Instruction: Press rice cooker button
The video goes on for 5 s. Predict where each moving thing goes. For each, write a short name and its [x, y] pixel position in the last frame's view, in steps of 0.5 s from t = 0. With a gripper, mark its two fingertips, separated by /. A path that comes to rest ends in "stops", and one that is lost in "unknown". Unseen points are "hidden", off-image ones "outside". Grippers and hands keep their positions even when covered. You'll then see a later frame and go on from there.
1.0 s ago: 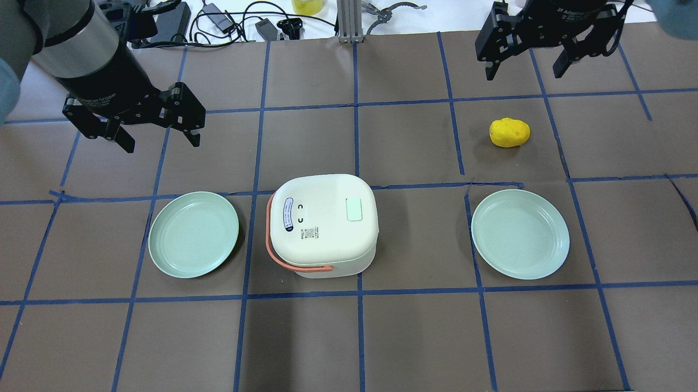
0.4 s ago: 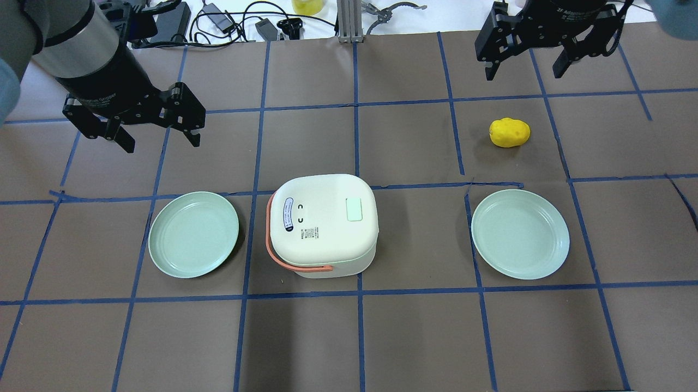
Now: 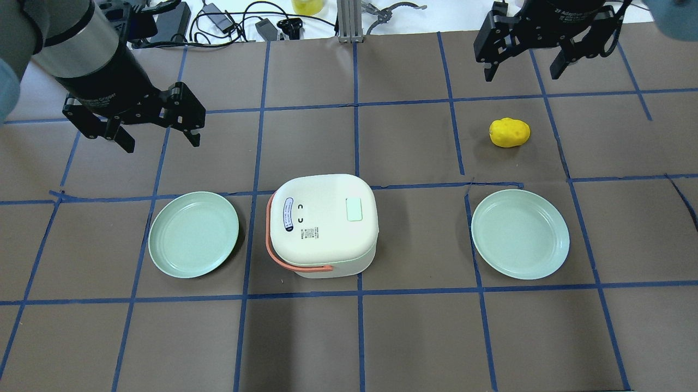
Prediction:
white rice cooker lid: [324, 219] [324, 219] [324, 219] [324, 219] [324, 219] [324, 219] [324, 219] [324, 219] [324, 219] [320, 214] [310, 205]
robot's right gripper: [489, 76]/[551, 74] [449, 103]/[492, 102] [400, 159]/[401, 159] [361, 197]/[362, 197] [357, 203]/[357, 203] [351, 205]/[352, 205] [353, 204]/[353, 204] [353, 205]/[354, 205] [355, 207]/[355, 207] [358, 200]/[358, 200] [373, 170]/[374, 170]

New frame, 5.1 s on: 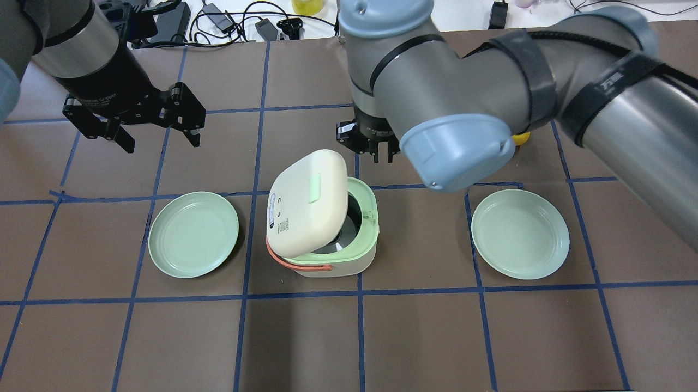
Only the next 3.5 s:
white rice cooker lid: [308, 203] [263, 197] stops
robot's right gripper: [381, 157]/[388, 156] [408, 101]/[459, 99] [451, 69]/[508, 64] [476, 65]/[537, 57] [478, 66]/[540, 60] stops

